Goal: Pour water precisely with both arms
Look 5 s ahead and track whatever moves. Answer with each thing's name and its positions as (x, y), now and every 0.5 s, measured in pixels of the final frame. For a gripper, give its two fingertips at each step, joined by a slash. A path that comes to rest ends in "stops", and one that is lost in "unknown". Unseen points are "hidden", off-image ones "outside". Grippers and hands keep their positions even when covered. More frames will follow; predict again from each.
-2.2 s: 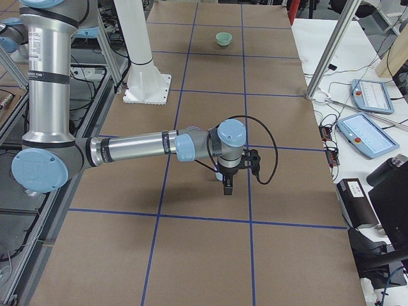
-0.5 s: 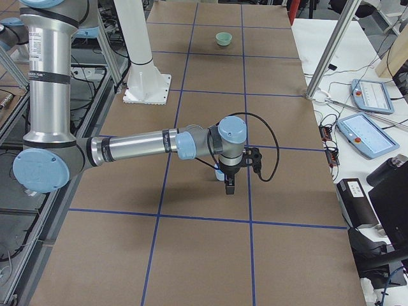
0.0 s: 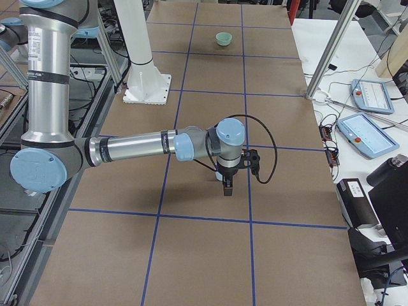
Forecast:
pale green bowl: (224, 39) (224, 39) (224, 39) (224, 39) (224, 39) (225, 40) (227, 43) (230, 54) (230, 70) (228, 86) (227, 87)
robot's left gripper: outside/(227, 5) (227, 6)/(226, 11) (226, 20)/(223, 25) (224, 27)/(222, 33) (223, 31)/(221, 37) (222, 35)/(221, 38) (223, 39)/(223, 39) (230, 48)/(230, 48) (225, 72)/(226, 72) (225, 82)/(225, 82) (224, 83)/(224, 83)

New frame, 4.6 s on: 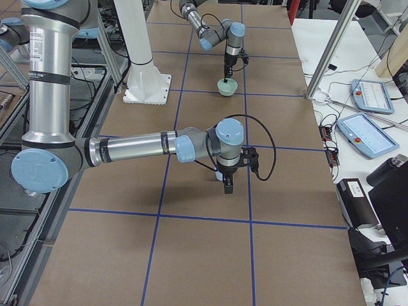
robot's left gripper: (225, 83)/(225, 83) (224, 83)/(224, 84) (224, 83)/(224, 84) (224, 80)/(225, 84) (225, 70)/(228, 74) (224, 59)/(228, 64) (225, 55)/(229, 60) stops
robot's right gripper: (225, 171)/(227, 191) (225, 171)/(228, 191) (225, 171)/(228, 190) (225, 170)/(228, 190) (225, 162)/(230, 181) (214, 154)/(223, 170) (210, 163)/(221, 178) (208, 168)/(219, 184) (209, 169)/(220, 184) (211, 169)/(221, 183) (214, 167)/(223, 181)

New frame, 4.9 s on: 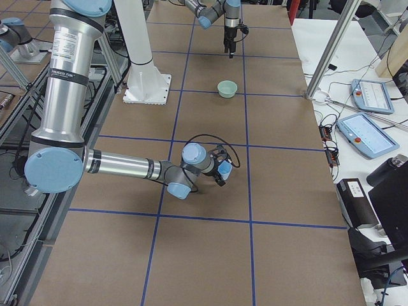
light blue cup: (222, 170) (222, 170) (222, 170) (222, 170) (223, 170) (224, 170) (227, 165) (231, 160) (235, 148) (238, 124) (231, 107)
robot's right gripper: (213, 167)/(223, 181) (216, 164)/(226, 178) (219, 164)/(228, 178) (219, 165)/(228, 178) (219, 165)/(228, 178) (219, 164)/(229, 176) (220, 164)/(229, 176) (224, 161)/(232, 170) (236, 143)/(243, 152) (237, 119)/(244, 128) (228, 97)/(234, 104)

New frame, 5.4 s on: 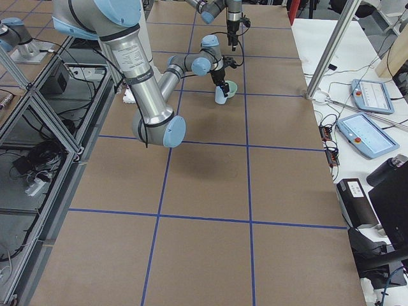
light blue cup: (221, 94) (222, 87) (224, 85) (226, 83) (227, 81) (228, 81) (229, 81) (229, 80) (229, 81) (231, 91) (237, 110)
robot's right gripper: (220, 92)/(226, 97) (220, 87)/(227, 90) (222, 85)/(230, 85) (222, 87)/(231, 87) (224, 84)/(233, 83) (226, 86)/(235, 85) (225, 85)/(235, 83) (226, 85)/(236, 81) (225, 83)/(234, 80) (230, 91)/(237, 91) (238, 111)/(243, 118)

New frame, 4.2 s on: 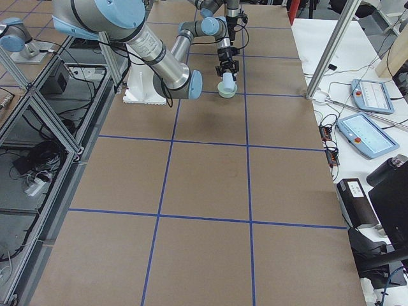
light blue cup: (228, 81) (234, 100) (239, 118) (245, 137) (243, 146) (240, 150) (237, 153) (235, 155) (235, 155) (235, 155) hidden
robot's left gripper: (228, 40)/(230, 46) (228, 40)/(230, 46) (228, 40)/(231, 46) (228, 40)/(231, 46) (228, 40)/(231, 46) (228, 40)/(231, 45) (228, 40)/(231, 45) (228, 39)/(230, 45) (228, 40)/(230, 45) (227, 46)/(229, 52) (225, 66)/(227, 72)
robot's right gripper: (226, 84)/(234, 82) (234, 100)/(240, 104) (241, 118)/(246, 127) (244, 132)/(248, 143) (243, 141)/(246, 152) (239, 147)/(241, 158) (238, 149)/(240, 160) (236, 146)/(239, 160) (233, 142)/(236, 158) (237, 143)/(239, 160) (242, 157)/(243, 176)

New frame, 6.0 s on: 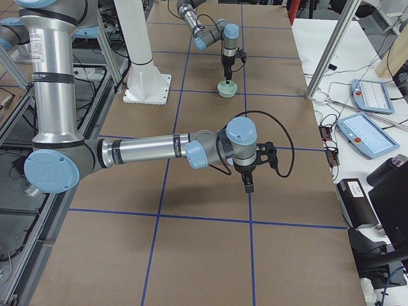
pale green bowl: (227, 89) (230, 80) (233, 72) (231, 56) (227, 38) (225, 36) stops
robot's left gripper: (225, 78)/(226, 84) (223, 86)/(223, 86) (231, 71)/(231, 72) (228, 47)/(228, 48) (226, 34)/(226, 34) (225, 30)/(225, 31) (223, 31)/(223, 32) (225, 28)/(223, 31) (232, 9)/(231, 14) outside outside
robot's right gripper: (245, 168)/(249, 189) (246, 166)/(251, 187) (248, 164)/(252, 185) (248, 163)/(253, 184) (249, 162)/(253, 184) (249, 161)/(253, 182) (249, 161)/(253, 182) (249, 158)/(251, 178) (248, 161)/(250, 182) (247, 165)/(248, 186) (241, 170)/(242, 191)

